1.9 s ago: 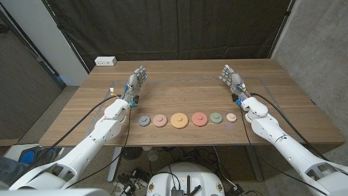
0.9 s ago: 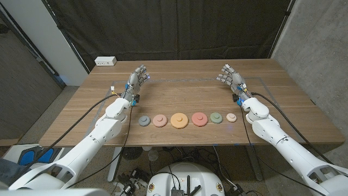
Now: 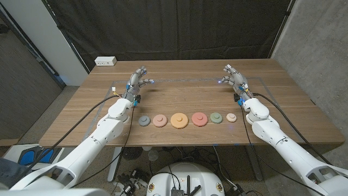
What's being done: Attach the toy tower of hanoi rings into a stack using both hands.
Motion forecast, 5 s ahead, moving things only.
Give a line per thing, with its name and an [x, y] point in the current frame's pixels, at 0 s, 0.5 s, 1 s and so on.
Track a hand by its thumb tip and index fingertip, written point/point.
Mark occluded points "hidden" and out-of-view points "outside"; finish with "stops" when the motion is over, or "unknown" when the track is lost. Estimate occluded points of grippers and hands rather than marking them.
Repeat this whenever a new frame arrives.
left robot hand: [142, 70]/[144, 66] [145, 72]/[145, 68] [146, 73]/[145, 69] [147, 73]/[145, 69] [150, 72]/[146, 69] [153, 72]/[146, 67] [155, 73]/[148, 67] [158, 75]/[149, 67] [157, 76]/[149, 66] [156, 77]/[148, 65] [154, 78]/[148, 65]
right robot hand: [228, 69]/[226, 65] [225, 71]/[225, 67] [223, 72]/[223, 68] [222, 72]/[223, 68] [221, 73]/[223, 68] [220, 73]/[223, 67] [221, 75]/[224, 67] [222, 77]/[226, 68] [221, 78]/[225, 68] [220, 80]/[224, 68] [218, 80]/[221, 68]

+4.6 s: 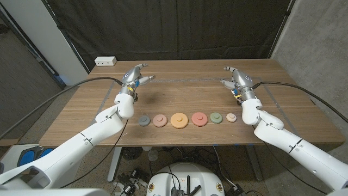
left robot hand: [156, 77]/[147, 65] [154, 78]/[148, 65] [152, 81]/[147, 67] [151, 83]/[147, 71] [149, 85]/[146, 73] [148, 85]/[146, 73] [147, 85]/[146, 74] [146, 86]/[145, 74] stops
right robot hand: [220, 80]/[223, 68] [218, 81]/[221, 69] [216, 83]/[220, 70] [217, 85]/[220, 74] [217, 86]/[219, 76] [217, 86]/[219, 77] [215, 88]/[218, 78] [213, 91]/[215, 79] [211, 94]/[213, 82] [209, 98]/[210, 84] [206, 102]/[206, 88]

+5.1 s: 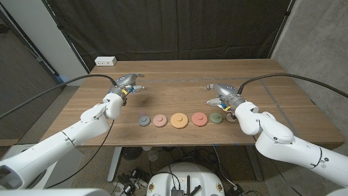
right robot hand: [206, 103]/[206, 88] [204, 108]/[203, 91] [203, 112]/[201, 95] [202, 117]/[200, 99] [201, 120]/[199, 102] [201, 123]/[199, 104] [200, 125]/[199, 106] [200, 127]/[198, 108] stops

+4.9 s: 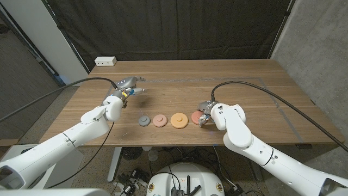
coral red ring: [199, 118] [199, 118] [199, 118] [200, 119] [200, 117] [197, 115] [192, 113] [186, 114] [181, 114] [178, 114] [177, 114]
right robot hand: [200, 126]/[198, 110] [199, 126]/[198, 110] [199, 126]/[199, 110] [201, 127]/[199, 110] [202, 125]/[200, 108] [199, 123]/[197, 106] [194, 122]/[191, 104] [188, 122]/[184, 105] [184, 122]/[179, 105] [182, 121]/[175, 105] [181, 121]/[174, 106]

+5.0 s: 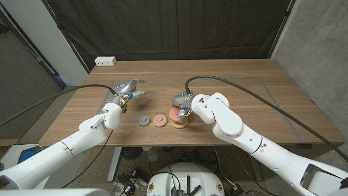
left robot hand: [147, 92]/[145, 82] [147, 92]/[145, 82] [147, 92]/[146, 82] [147, 92]/[146, 82] [147, 92]/[145, 82] [147, 92]/[146, 82] [147, 92]/[145, 82] [146, 91]/[145, 80] [147, 89]/[146, 79] [149, 87]/[147, 77] [150, 85]/[147, 75]
right robot hand: [181, 121]/[174, 106] [181, 123]/[175, 107] [182, 125]/[175, 109] [183, 126]/[176, 111] [184, 126]/[176, 111] [184, 127]/[176, 111] [184, 126]/[176, 109] [185, 121]/[178, 106] [190, 114]/[184, 100] [197, 108]/[192, 94] [204, 102]/[200, 89]

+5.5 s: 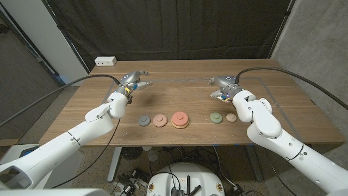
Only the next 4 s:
left robot hand: [152, 83]/[148, 73] [152, 82]/[149, 72] [153, 82]/[151, 72] [154, 83]/[152, 73] [153, 86]/[152, 76] [153, 90]/[152, 78] [152, 94]/[152, 82] [151, 98]/[153, 86] [150, 103]/[154, 90]
right robot hand: [211, 96]/[209, 83] [216, 94]/[215, 82] [220, 95]/[219, 82] [221, 96]/[221, 83] [222, 97]/[222, 84] stops

